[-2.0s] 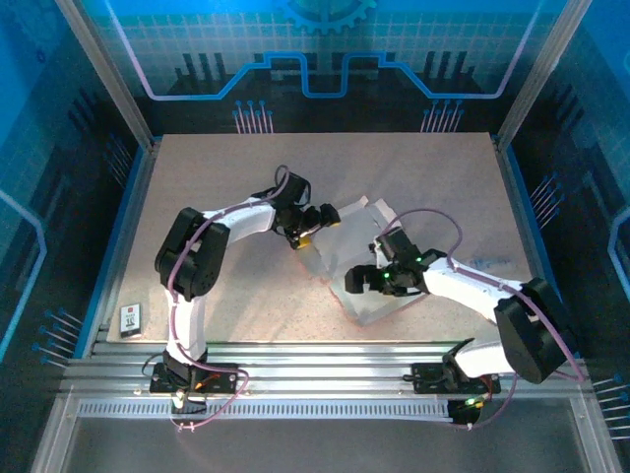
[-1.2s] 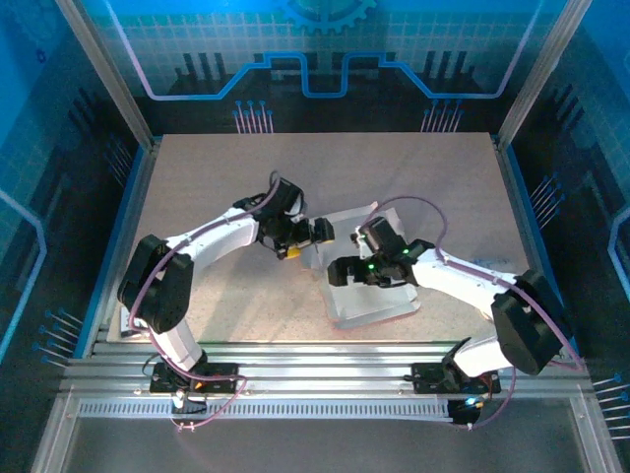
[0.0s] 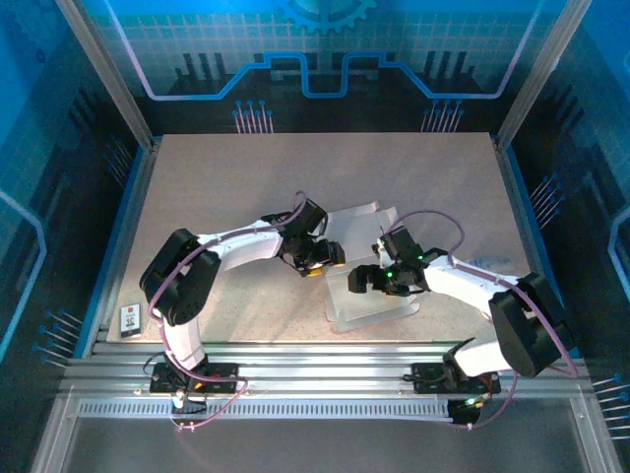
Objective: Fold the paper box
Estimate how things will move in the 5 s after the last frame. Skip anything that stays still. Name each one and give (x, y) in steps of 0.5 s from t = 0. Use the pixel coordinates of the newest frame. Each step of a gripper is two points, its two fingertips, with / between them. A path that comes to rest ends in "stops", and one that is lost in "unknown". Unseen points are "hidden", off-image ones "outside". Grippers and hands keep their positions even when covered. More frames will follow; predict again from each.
white and pink paper box: (362, 266) (362, 266) (362, 266) (362, 266) (362, 266) (362, 266) (355, 265) (345, 264) stops
robot's left gripper: (322, 271)/(340, 265) (319, 275)/(331, 272) (320, 271)/(325, 270) (325, 269)/(331, 270) (326, 269)/(337, 269) (330, 268)/(342, 268) (320, 258)/(334, 257) (282, 226)/(300, 220) (283, 215)/(301, 210) (295, 211)/(310, 205) (306, 209)/(321, 203)
robot's right gripper: (353, 286)/(382, 288) (352, 286)/(382, 288) (353, 286)/(382, 289) (353, 286)/(382, 289) (353, 286)/(382, 289) (353, 286)/(382, 289) (351, 286)/(380, 288) (336, 284)/(365, 290) stops

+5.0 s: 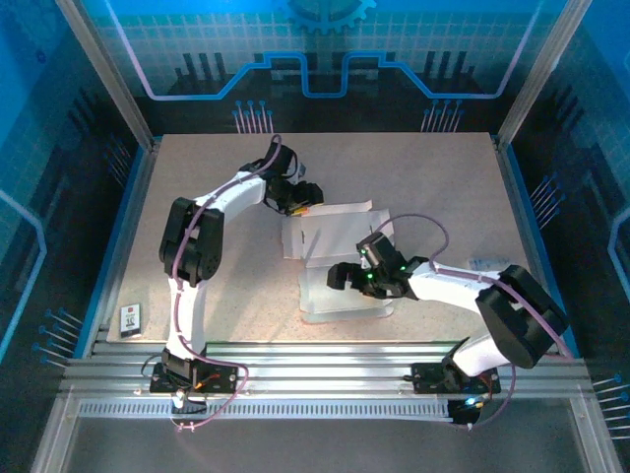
robot's left gripper: (306, 209)/(321, 203) (314, 215)/(329, 210) (293, 193)/(309, 187) (272, 246)/(288, 239) (266, 249)/(282, 242) (278, 235)/(297, 229) (276, 232)/(295, 226) (281, 237)/(304, 226) (285, 214)/(309, 208) (277, 218)/(301, 206) (272, 227)/(292, 219)
robot's right gripper: (332, 282)/(361, 288) (329, 281)/(358, 287) (336, 278)/(366, 278) (327, 256)/(355, 255) (317, 250)/(344, 247) (320, 235)/(348, 229) (327, 249)/(355, 244) (331, 267)/(360, 265) (333, 271)/(362, 270) stops

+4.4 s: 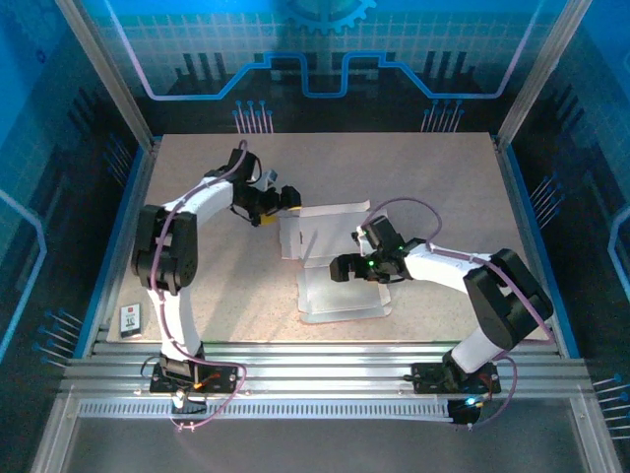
white and pink paper box: (339, 262) (339, 262) (339, 262) (340, 260) (342, 253) (345, 247) (346, 246) (347, 249) (346, 253) (341, 261) (339, 267)
robot's left gripper: (276, 219)/(300, 207) (274, 222)/(294, 213) (280, 230)/(290, 226) (286, 227)/(287, 227) (285, 210)/(286, 209) (293, 212)/(294, 212) (296, 220)/(297, 220) (303, 224)/(305, 225) (307, 229)/(308, 229) stops
robot's right gripper: (334, 274)/(363, 273) (335, 274)/(363, 273) (335, 274)/(363, 273) (334, 274)/(361, 272) (330, 283)/(346, 280) (334, 308)/(341, 307) (334, 308)/(340, 307) (329, 307)/(333, 306) (317, 305)/(322, 305) (293, 294)/(298, 293) (311, 262)/(321, 260)

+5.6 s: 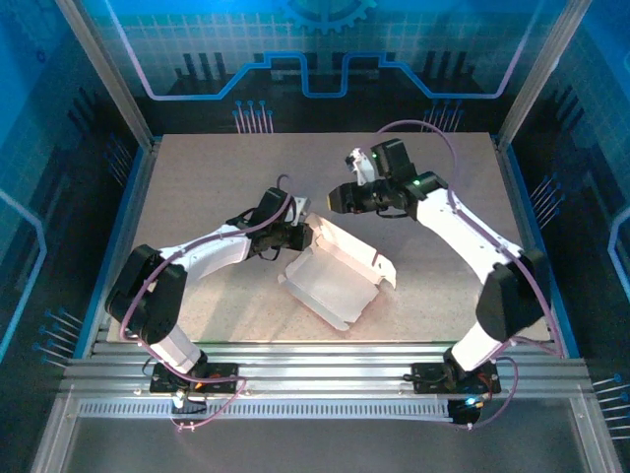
white and pink paper box: (339, 271) (340, 274) (341, 277) (344, 278) (347, 277) stops
robot's left gripper: (307, 236)/(310, 236) (310, 237)/(313, 238) (312, 239)/(316, 240) (316, 240)/(320, 241) (322, 236)/(325, 237) (321, 236)/(325, 237) (320, 237)/(324, 239) (320, 239)/(325, 240) stops
robot's right gripper: (329, 203)/(341, 202) (321, 214)/(331, 214) (319, 220)/(329, 220) (321, 226)/(334, 224) (327, 220)/(345, 220) (330, 209)/(348, 211) (329, 211)/(346, 212) (329, 213)/(345, 214) stops

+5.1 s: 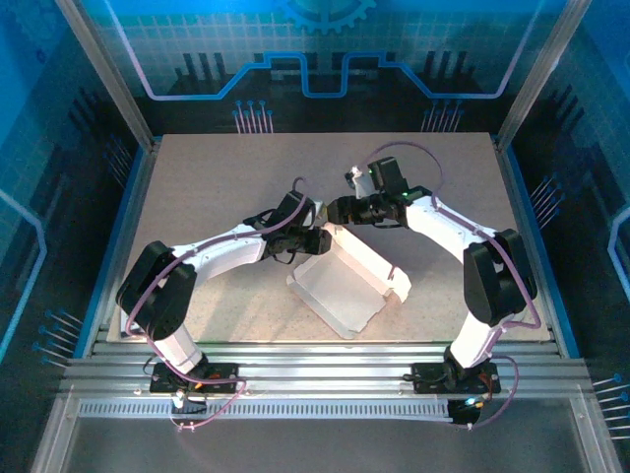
white and pink paper box: (349, 278) (351, 276) (352, 276) (353, 274) (353, 275) (352, 276) (354, 277) (362, 278) (370, 279) stops
robot's left gripper: (318, 241)/(328, 243) (320, 239)/(330, 241) (322, 238)/(331, 240) (322, 239)/(331, 240) (310, 226)/(320, 228) (313, 224)/(323, 227) (321, 224)/(326, 225) (320, 227)/(325, 229) (322, 238)/(323, 238) (324, 238)/(326, 239) (329, 233)/(330, 233)
robot's right gripper: (327, 216)/(342, 216) (327, 217)/(342, 217) (327, 215)/(342, 215) (332, 204)/(347, 205) (334, 207)/(346, 207) (334, 209)/(346, 209) (334, 209)/(346, 210) (335, 210)/(347, 211) (335, 211)/(347, 212) (346, 190)/(359, 192) (355, 193)/(368, 195)

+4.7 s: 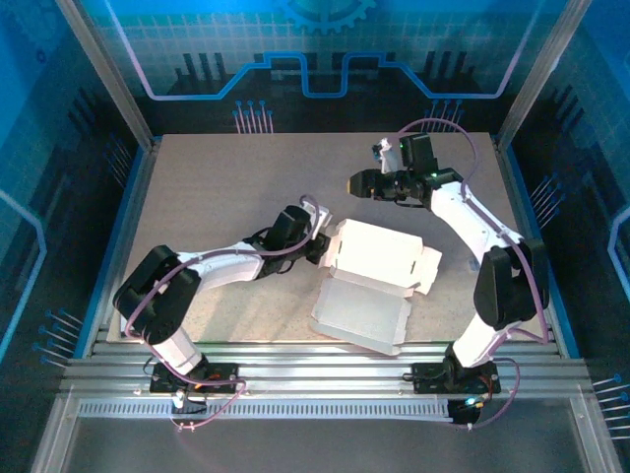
white and pink paper box: (371, 283) (372, 274) (372, 266) (368, 270) (362, 284) (356, 298) (355, 294) (369, 264) (373, 259) (374, 256) (358, 263)
robot's left gripper: (326, 239)/(327, 239) (329, 225)/(329, 225) (334, 220)/(334, 220) (333, 222)/(334, 223) (334, 226)/(336, 227) (335, 230)/(335, 231) (335, 230)/(336, 230) (344, 200)/(344, 200) (346, 194)/(346, 194) (346, 194)/(346, 195) (344, 201)/(344, 201)
robot's right gripper: (349, 188)/(361, 189) (358, 199)/(371, 201) (354, 199)/(367, 202) (350, 205)/(362, 208) (350, 210)/(362, 212) (351, 218)/(362, 218) (352, 215)/(364, 216) (374, 192)/(386, 195) (375, 179)/(385, 183) (370, 192)/(378, 196) (360, 205)/(369, 208)

